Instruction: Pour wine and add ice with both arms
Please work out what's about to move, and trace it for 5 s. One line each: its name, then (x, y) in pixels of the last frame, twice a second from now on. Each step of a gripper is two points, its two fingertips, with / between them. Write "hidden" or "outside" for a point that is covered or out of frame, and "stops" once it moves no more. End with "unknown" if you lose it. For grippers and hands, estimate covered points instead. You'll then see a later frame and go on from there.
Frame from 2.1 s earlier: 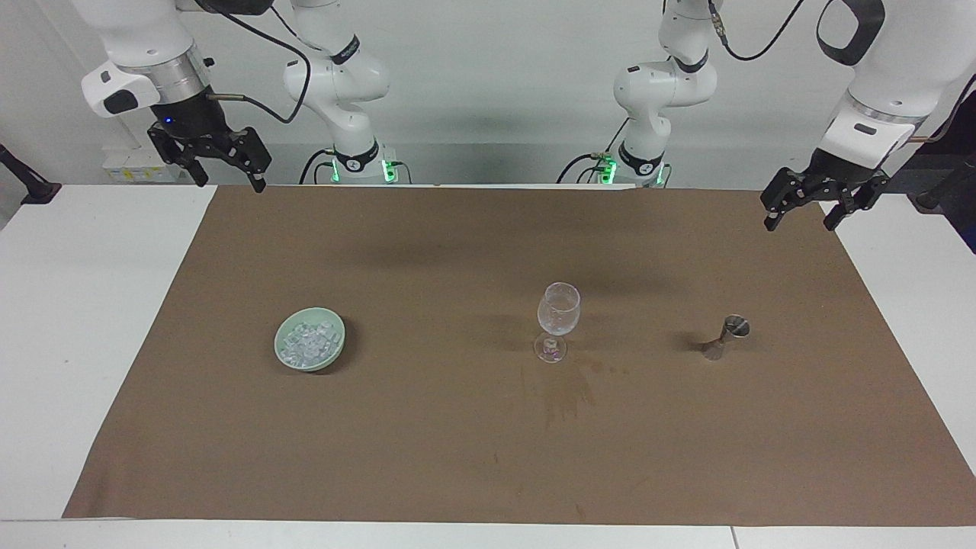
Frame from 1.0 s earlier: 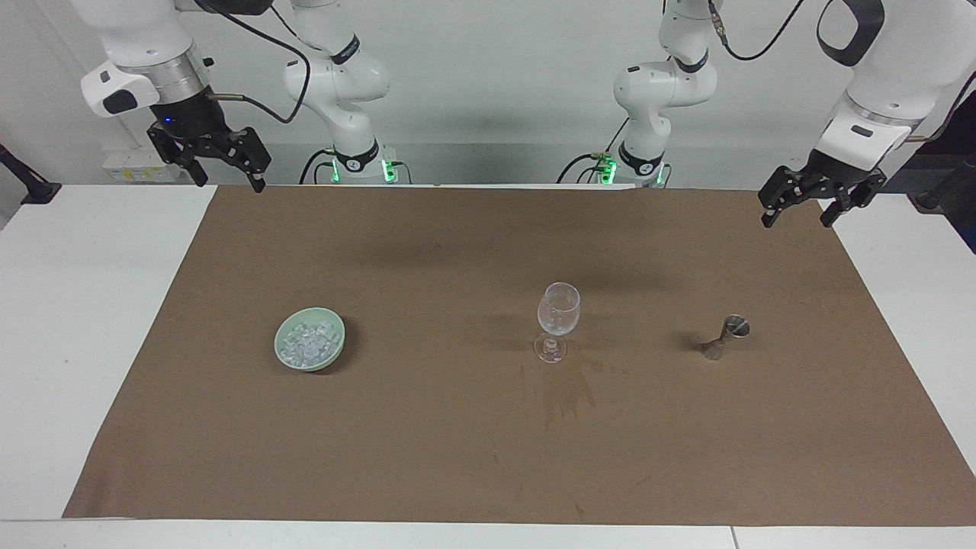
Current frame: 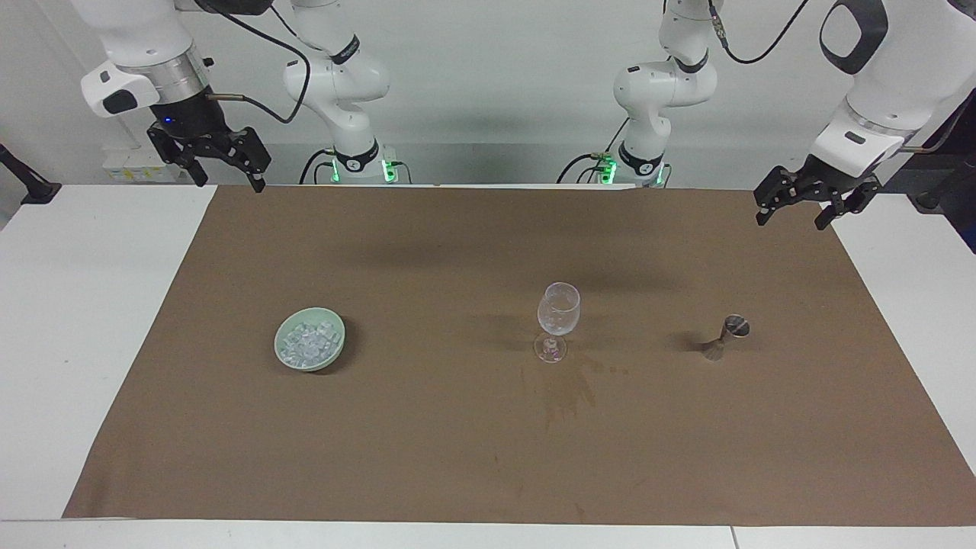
robot's left gripper: (763, 221)/(818, 225) (795, 207)/(844, 228) (791, 234)/(823, 272) (786, 272)/(807, 314) (772, 287)/(790, 328) (750, 306)/(766, 347) (735, 319)/(747, 348) (730, 322)/(742, 351) (721, 325)/(732, 353) stops

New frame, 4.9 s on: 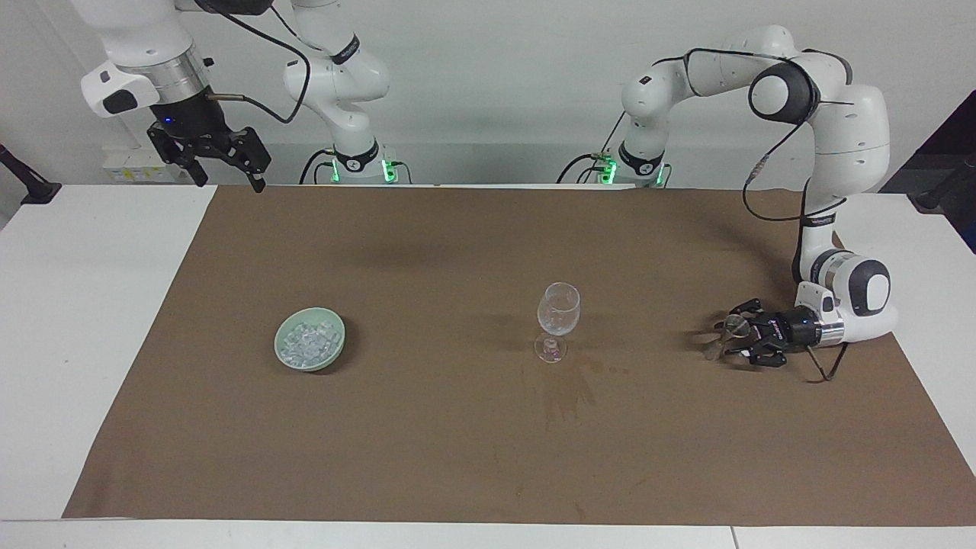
metal jigger: (726, 337) (726, 337) (725, 336) (727, 334) (708, 317) (648, 307) (629, 299) (614, 295) (606, 293) stops
robot's left gripper: (718, 327)/(728, 352) (715, 329)/(724, 348) (716, 333)/(721, 344) (720, 333)/(725, 343) (702, 317)/(705, 327) (643, 304)/(644, 315) (624, 299)/(625, 309) (605, 292)/(607, 302) stops

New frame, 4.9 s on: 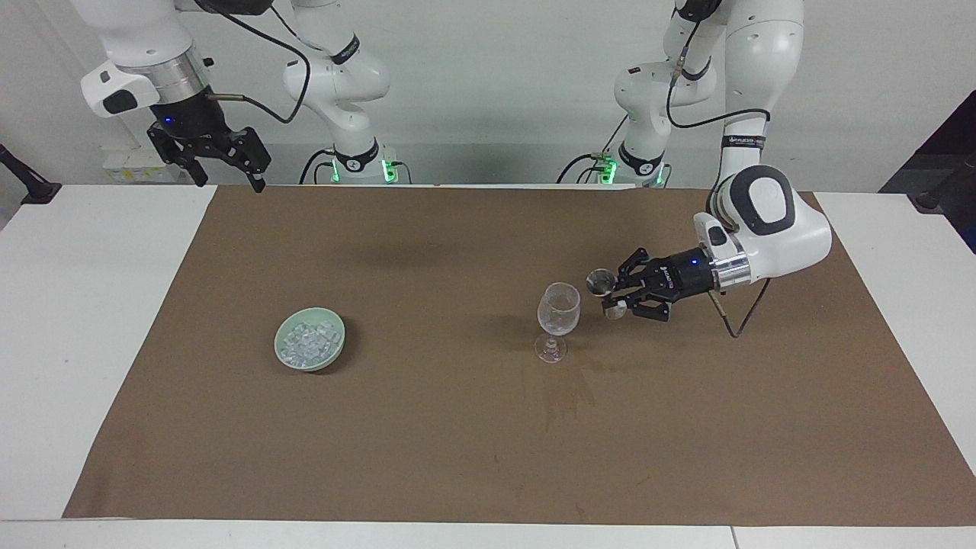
metal jigger: (607, 293) (606, 290) (608, 288) (605, 287) (602, 287) (600, 287) (594, 287) stops

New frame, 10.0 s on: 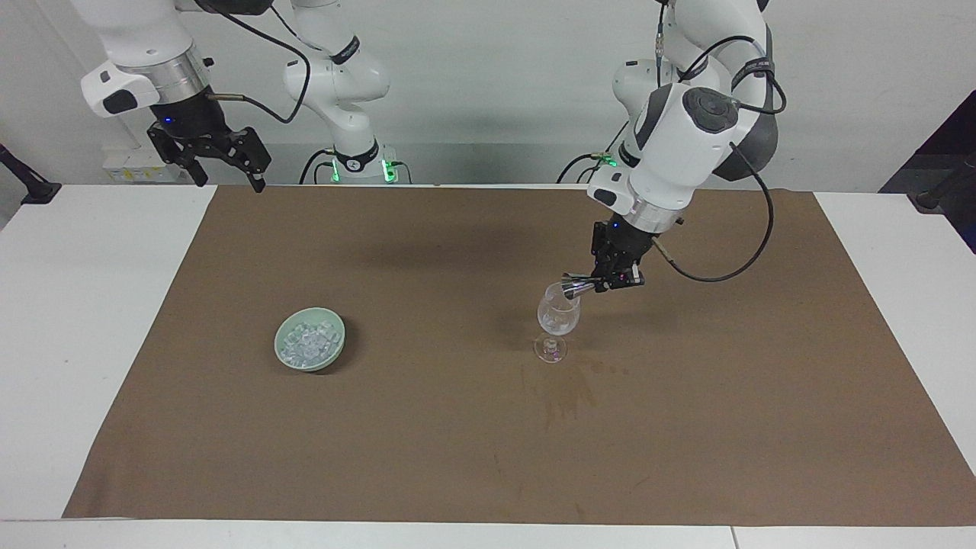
metal jigger: (586, 282) (586, 282) (587, 284) (587, 285) (608, 291) (666, 293) (721, 293) (749, 299) (749, 310) stops
robot's left gripper: (595, 281)/(600, 290) (595, 279)/(600, 289) (597, 280)/(603, 289) (598, 281)/(603, 290) (618, 286)/(624, 295) (664, 290)/(670, 300) (714, 293)/(718, 303) (739, 298)/(743, 307) (737, 309)/(742, 318) (741, 309)/(746, 318) (747, 310)/(752, 318)
robot's right gripper: (205, 183)/(259, 188) (205, 183)/(259, 188) (205, 183)/(259, 188) (205, 183)/(259, 188) (205, 183)/(259, 188) (205, 183)/(259, 188) (205, 183)/(259, 188) (205, 183)/(259, 188) (206, 184)/(260, 190) (220, 219)/(272, 223) (244, 269)/(295, 270)

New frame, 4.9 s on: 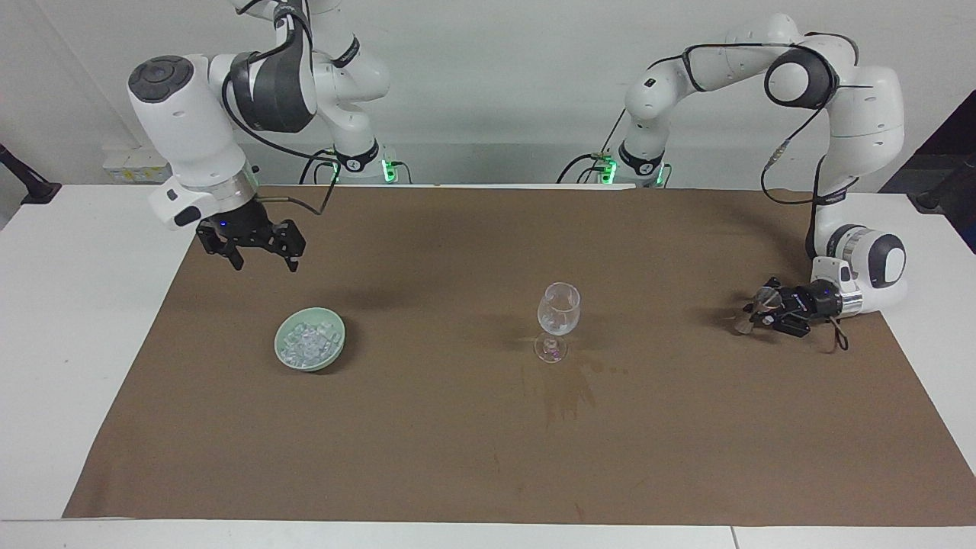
clear ice cube: (303, 337) (303, 337) (303, 337) (303, 337) (303, 337) (303, 337) (303, 337) (303, 338) (301, 340) (292, 339) (275, 327)
robot's left gripper: (747, 310)/(752, 319) (745, 309)/(750, 317) (744, 309)/(749, 317) (741, 306)/(749, 319) (747, 304)/(757, 321) (775, 289)/(789, 312) (810, 257)/(823, 284) (793, 236)/(812, 265) (765, 243)/(803, 264) (776, 238)/(820, 243) (783, 224)/(829, 223)
robot's right gripper: (242, 265)/(293, 267) (249, 295)/(301, 282) (273, 321)/(320, 304) (289, 329)/(325, 316) (293, 335)/(322, 324) (291, 341)/(319, 331) (293, 342)/(317, 334) (297, 341)/(312, 337) (298, 342)/(310, 338) (286, 342)/(299, 339) (271, 330)/(285, 328)

